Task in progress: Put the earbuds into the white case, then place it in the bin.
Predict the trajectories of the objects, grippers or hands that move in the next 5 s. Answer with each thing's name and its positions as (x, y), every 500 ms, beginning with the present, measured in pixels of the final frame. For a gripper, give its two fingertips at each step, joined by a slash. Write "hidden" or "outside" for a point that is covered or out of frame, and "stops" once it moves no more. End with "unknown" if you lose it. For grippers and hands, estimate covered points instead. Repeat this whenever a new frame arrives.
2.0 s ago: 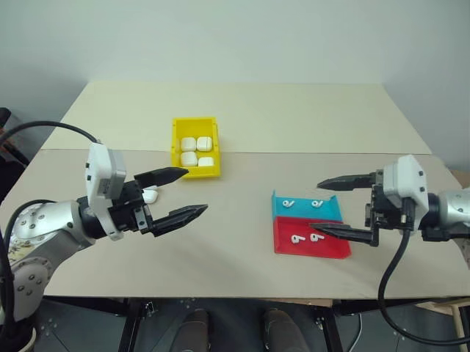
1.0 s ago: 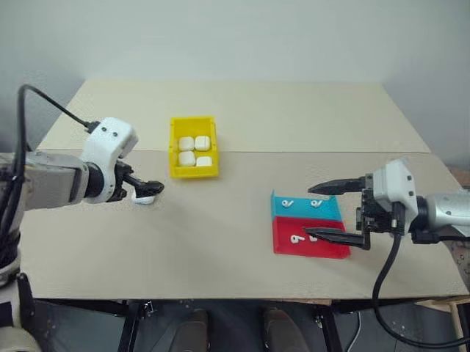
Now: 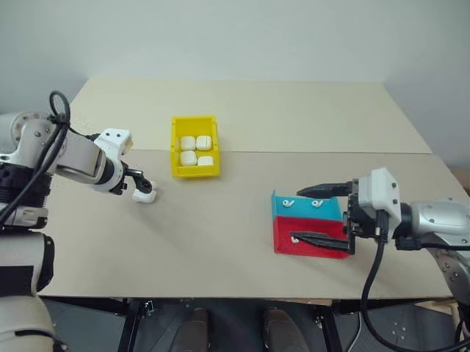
white earbud case: (146, 192) (146, 192) (146, 192) (148, 191) (169, 146) (189, 101) (244, 118) (256, 153) (259, 162) stops
white earbud: hidden (316, 238) (316, 238) (316, 238) hidden hidden (316, 238) (316, 238) (316, 238) (316, 238) (342, 240)
left gripper: (130, 186)/(150, 191) (134, 195)/(158, 199) (135, 195)/(159, 199) (137, 194)/(161, 197) (161, 148)/(184, 156) (184, 103)/(208, 114) (241, 115)/(261, 141) (253, 148)/(271, 180) (256, 154)/(274, 190) stops
right gripper: (296, 193)/(289, 233) (294, 197)/(286, 238) (296, 203)/(288, 244) (297, 203)/(289, 246) (300, 198)/(292, 240) (303, 193)/(295, 233) (313, 191)/(304, 230) (317, 213)/(313, 239) (316, 229)/(313, 248) (315, 233)/(313, 247) (312, 213)/(311, 218)

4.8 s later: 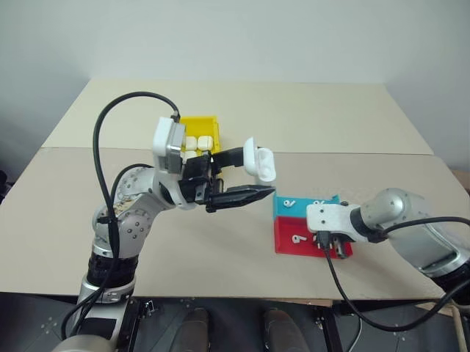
white earbud case: (260, 162) (263, 161) (261, 166) (255, 171) (249, 185) (250, 194) (245, 189) stops
white earbud: (316, 238) (381, 244) (418, 260) (433, 266) (433, 266) (433, 266) (433, 266) hidden hidden hidden (433, 266)
white earbud: (297, 239) (285, 246) (287, 248) (288, 249) (288, 249) (288, 249) (288, 249) hidden (289, 248) (291, 248) (294, 247)
left gripper: (257, 154)/(275, 188) (260, 153)/(278, 188) (258, 158)/(275, 193) (253, 164)/(270, 197) (247, 177)/(265, 209) (248, 186)/(266, 219) (244, 180)/(260, 215) stops
right gripper: (316, 236)/(314, 243) (306, 177)/(305, 180) (312, 172)/(311, 175) (319, 175)/(318, 178) (333, 196)/(332, 199) (332, 227)/(330, 230) (295, 235)/(290, 245) (281, 241)/(275, 250) (286, 249)/(281, 255) (296, 247)/(292, 255) (306, 243)/(302, 254)

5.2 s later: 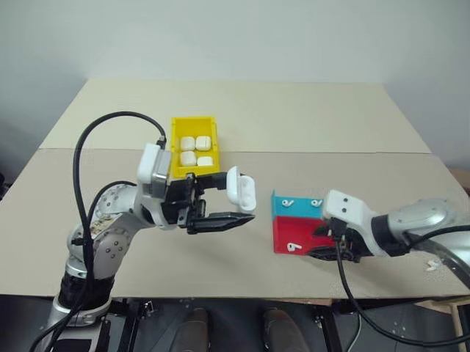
white earbud case: (241, 189) (242, 192) (244, 191) (245, 193) (244, 191) (243, 192) (245, 175) (264, 168) (267, 167) (267, 170) (264, 168)
white earbud: (295, 247) (295, 247) (295, 247) (293, 246) (292, 246) (292, 246) (295, 202) (305, 133) (275, 145) (272, 154) (269, 155)
left gripper: (240, 179)/(256, 216) (242, 181)/(257, 219) (243, 180)/(258, 219) (245, 182)/(260, 219) (243, 180)/(259, 219) (242, 181)/(258, 219) (244, 164)/(259, 199) (263, 158)/(277, 194) (266, 158)/(279, 194) (266, 160)/(278, 197) (262, 158)/(275, 194)
right gripper: (312, 233)/(306, 253) (297, 239)/(293, 256) (295, 239)/(292, 254) (292, 239)/(289, 253) (291, 243)/(289, 249) (292, 243)/(290, 249) (292, 201)/(291, 206) (303, 128)/(297, 136) (276, 139)/(267, 150) (273, 148)/(266, 160) (292, 151)/(284, 170)

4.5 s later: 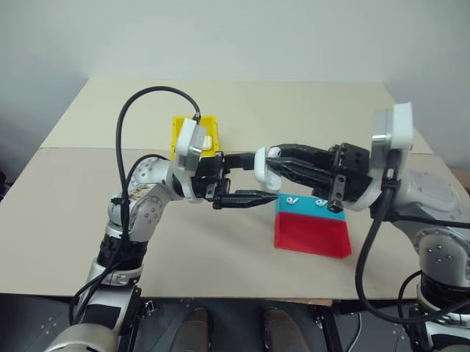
white earbud case: (267, 170) (264, 168) (260, 165) (258, 166) (254, 167) (251, 168) (247, 171) (245, 173) (253, 166) (266, 164) (267, 165)
white earbud: (272, 154) (269, 155) (265, 157) (263, 158) (259, 159) (255, 160) (251, 162) (249, 164) (259, 158) (271, 155) hidden
white earbud: (292, 200) (292, 200) (292, 200) (290, 200) (288, 199) (286, 199) (285, 198) (287, 189) (319, 127) (282, 155) (280, 164)
left gripper: (266, 160)/(278, 197) (262, 158)/(275, 194) (258, 155)/(272, 191) (257, 157)/(272, 192) (253, 157)/(269, 193) (250, 158)/(266, 194) (246, 161)/(262, 196) (244, 163)/(260, 199) (252, 157)/(268, 191) (264, 155)/(278, 189) (266, 157)/(280, 190)
right gripper: (273, 148)/(266, 160) (292, 151)/(284, 170) (310, 155)/(302, 180) (301, 174)/(299, 195) (293, 185)/(292, 201) (287, 193)/(287, 204) (286, 195)/(286, 202) (286, 187)/(287, 193) (320, 120)/(314, 131) (283, 148)/(277, 158) (269, 153)/(264, 162)

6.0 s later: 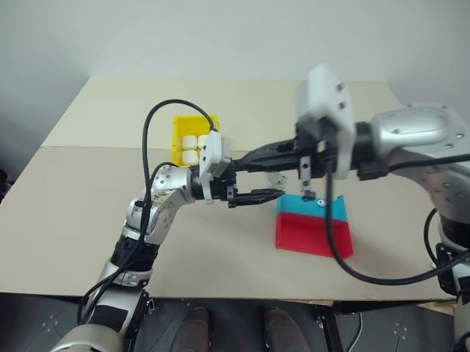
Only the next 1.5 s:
white earbud case: (271, 168) (253, 157) (197, 112) hidden
left gripper: (270, 162)/(286, 192) (249, 149)/(263, 171) (187, 115)/(212, 120) (189, 126)/(214, 130)
right gripper: (236, 161)/(234, 165) (269, 158)/(268, 161) (269, 158)/(268, 161) (264, 158)/(263, 161)

